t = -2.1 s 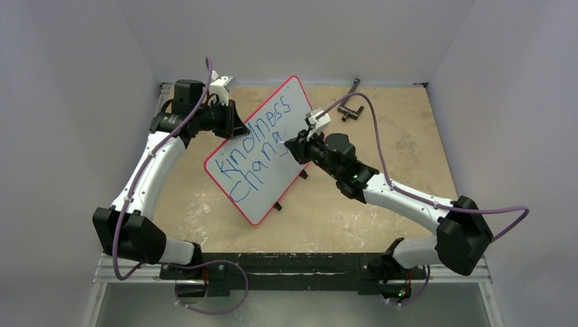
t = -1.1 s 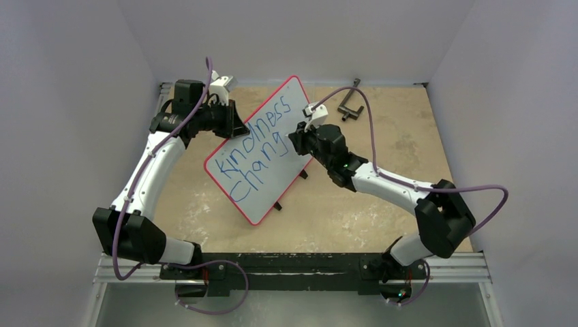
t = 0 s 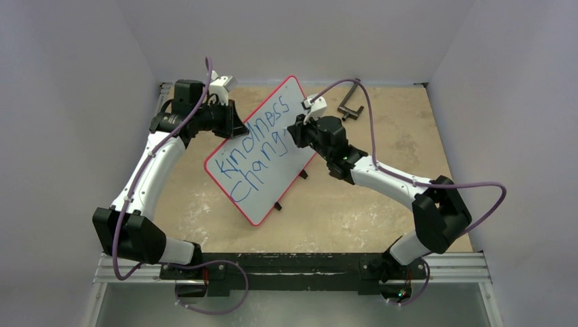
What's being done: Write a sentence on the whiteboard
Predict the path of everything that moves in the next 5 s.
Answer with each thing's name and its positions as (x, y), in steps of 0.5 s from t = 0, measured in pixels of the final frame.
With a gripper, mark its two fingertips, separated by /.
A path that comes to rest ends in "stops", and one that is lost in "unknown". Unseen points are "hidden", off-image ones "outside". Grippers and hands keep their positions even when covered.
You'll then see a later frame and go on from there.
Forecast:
white marker pen: (294, 131) (295, 138) (299, 138) (300, 133) (304, 128) (309, 123) (305, 120) (303, 119) (304, 121) (306, 125) (307, 126)
robot's right gripper: (289, 127)/(290, 127) (290, 135)/(292, 134) (294, 135)/(296, 134) (293, 127)/(295, 127) (299, 123)/(301, 122) (305, 118)/(307, 118) (301, 116)/(302, 115) (298, 117)/(299, 116) (296, 121)/(298, 120) (300, 123)/(302, 122) (303, 124)/(305, 124)

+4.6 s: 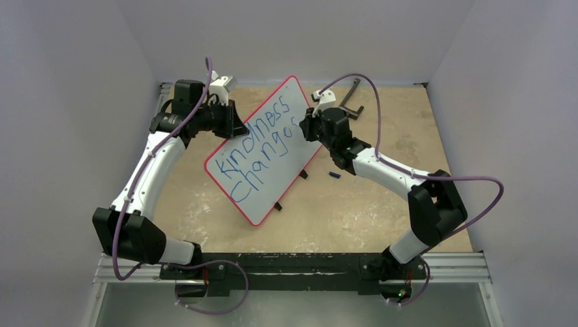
white marker pen: (306, 126) (308, 126) (307, 133) (301, 143) (296, 154) (288, 167) (275, 192) (274, 195) (274, 193) (274, 192) (278, 201)
robot's right gripper: (301, 123)/(303, 123) (303, 124)/(305, 124) (302, 130)/(304, 130) (302, 129)/(304, 129) (305, 133)/(306, 132) (285, 167)/(286, 166) (267, 193)/(268, 192) (270, 190)/(271, 189) (269, 189)/(271, 187) (269, 189)/(271, 188) (274, 200)/(276, 199)

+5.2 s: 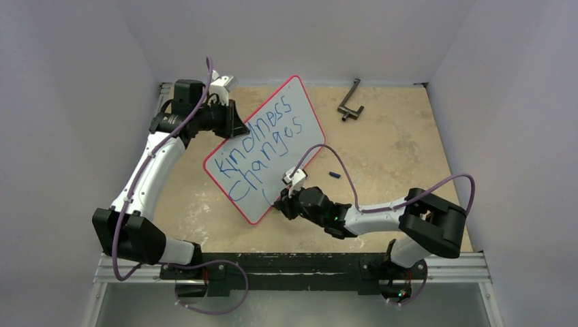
white marker pen: (280, 205) (281, 195) (282, 184) (283, 187) (286, 190) (285, 186) (282, 183) (278, 183) (278, 183) (281, 183) (287, 178)
robot's right gripper: (276, 201)/(277, 199) (276, 195)/(278, 193) (277, 180)/(279, 179) (278, 182)/(280, 181) (281, 186)/(283, 185) (288, 193)/(290, 192) (277, 177)/(279, 176) (272, 179)/(274, 178) (273, 178)/(275, 177) (277, 178)/(279, 177) (283, 171)/(285, 170)

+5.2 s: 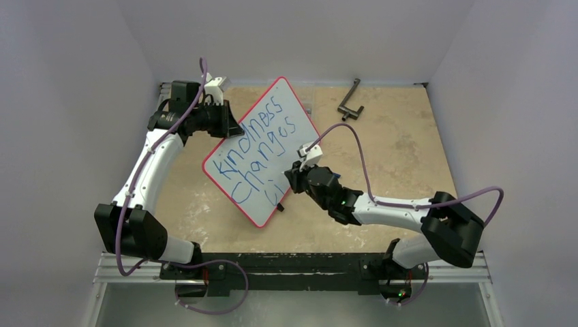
robot's right gripper: (286, 171)/(288, 171) (282, 174)/(284, 173) (280, 174)/(281, 173) (279, 173)/(281, 172) (289, 181)/(290, 180) (290, 181)/(292, 180) (287, 164)/(289, 164) (286, 161)/(288, 161) (295, 160)/(297, 160) stops

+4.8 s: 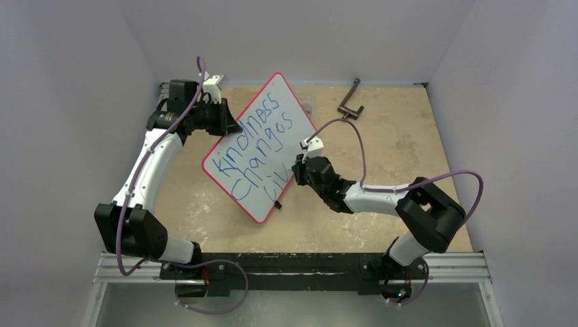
white marker pen: (298, 170) (298, 163) (297, 163) (299, 170) (301, 170) (302, 164) (304, 155) (307, 144) (306, 146) (305, 150) (307, 152)
robot's right gripper: (293, 167)/(295, 166) (294, 160)/(296, 160) (292, 158)/(294, 158) (294, 168)/(295, 167) (295, 169)/(297, 168) (297, 161)/(299, 161) (299, 153)/(301, 152) (306, 138)/(307, 138) (302, 145)/(304, 145) (301, 148)/(303, 148) (302, 151)/(303, 152)

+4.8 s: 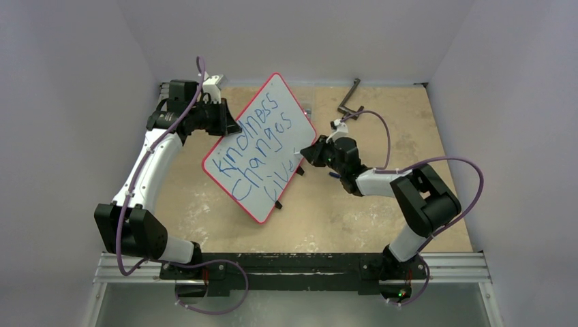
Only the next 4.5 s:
white marker pen: (305, 152) (311, 153) (312, 153) (308, 154) (302, 158) (305, 158) (313, 148) (317, 151) stops
robot's left gripper: (239, 129)/(240, 129) (239, 129)/(240, 129) (238, 129)/(239, 129) (238, 129)/(239, 129) (238, 129)/(239, 129) (238, 129)/(239, 129) (239, 130)/(240, 130) (230, 135)/(236, 136) (224, 141)/(234, 143) (220, 143)/(234, 145)
robot's right gripper: (302, 151)/(303, 151) (307, 151)/(308, 152) (308, 151)/(310, 151) (305, 152)/(307, 152) (297, 156)/(298, 156) (300, 161)/(301, 161) (311, 144)/(313, 144) (315, 149)/(316, 149) stops

